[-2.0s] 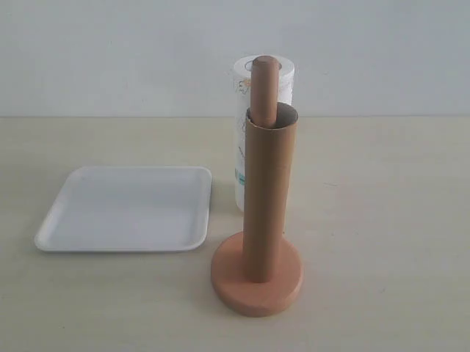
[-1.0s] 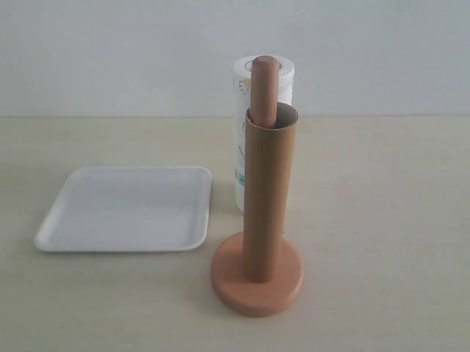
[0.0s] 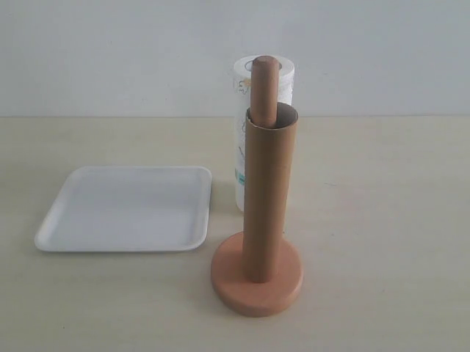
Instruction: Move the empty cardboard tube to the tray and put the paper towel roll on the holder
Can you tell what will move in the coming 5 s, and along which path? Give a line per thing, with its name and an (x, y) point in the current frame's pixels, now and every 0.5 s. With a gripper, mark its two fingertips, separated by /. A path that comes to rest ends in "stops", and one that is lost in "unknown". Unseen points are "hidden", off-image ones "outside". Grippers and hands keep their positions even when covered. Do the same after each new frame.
robot's left gripper: outside outside (70, 103)/(75, 112) (139, 166)/(144, 178) (167, 180)/(184, 210) (180, 177)/(197, 210) (190, 213)/(205, 245) (84, 163)/(134, 175) (55, 164)/(110, 178) (92, 174)/(141, 208) (156, 179)/(197, 223)

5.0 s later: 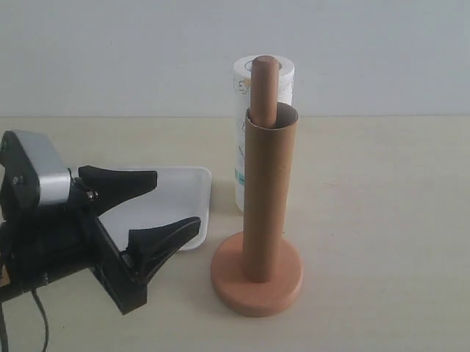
brown cardboard tube: (267, 194) (267, 194) (267, 194) (267, 194) (267, 194) (267, 194) (267, 194) (266, 193) (265, 191) (262, 184) (263, 155)
robot's left gripper: (156, 179)/(197, 223) (179, 167)/(219, 211) (218, 158)/(253, 203) (228, 154)/(266, 202) (242, 156)/(278, 202) (250, 154)/(286, 196) (252, 168)/(286, 210) (253, 177)/(286, 218) (254, 185)/(284, 223) (258, 190)/(279, 217) (260, 165)/(282, 192)

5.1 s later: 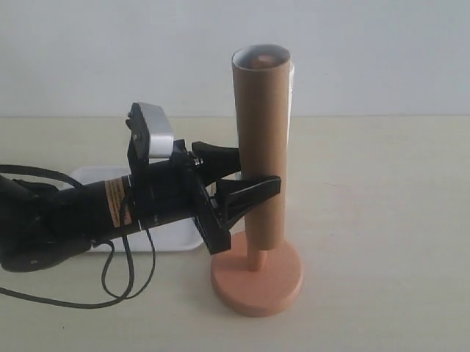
brown cardboard tube: (263, 149) (256, 80) (238, 28) (214, 1) (191, 4) (167, 7) (104, 58) (104, 131) (117, 177) (120, 184) (123, 187)
robot's left gripper: (260, 155)/(283, 182) (254, 87)/(281, 116) (237, 26)/(269, 54) outside outside outside (68, 22)/(109, 61) (89, 135)/(95, 174) (119, 160)/(117, 196) (112, 167)/(112, 201) (118, 179)/(118, 213)

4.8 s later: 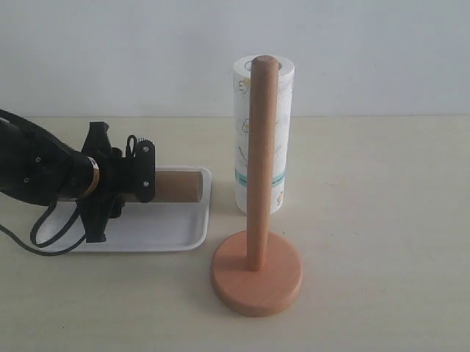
brown cardboard tube: (123, 186) (123, 189) (122, 191) (121, 195) (120, 198) (119, 198) (119, 197) (120, 196) (118, 202) (115, 208) (115, 208)
robot's left gripper: (119, 171)/(118, 206) (116, 179)/(116, 213) (116, 180)/(118, 213) (120, 181)/(120, 214) (120, 179)/(120, 217) (117, 176)/(117, 216) (113, 169)/(113, 221) (110, 157)/(113, 213) (64, 125)/(107, 172) (35, 77)/(41, 77) outside

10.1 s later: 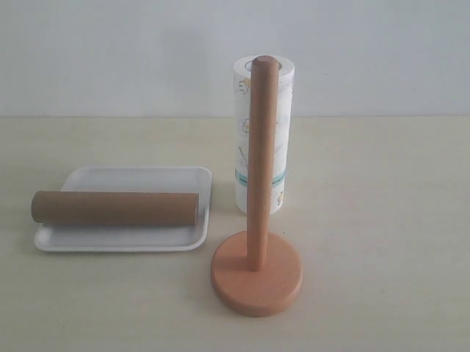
robot's right gripper: outside (467, 13)/(467, 13) (391, 119)/(391, 119) (332, 164)/(343, 157) (300, 167)/(331, 147) (280, 171)/(313, 146) (270, 163)/(304, 139) (259, 159)/(295, 134) (246, 156)/(279, 131) (249, 154)/(273, 136) (253, 144)/(279, 126)

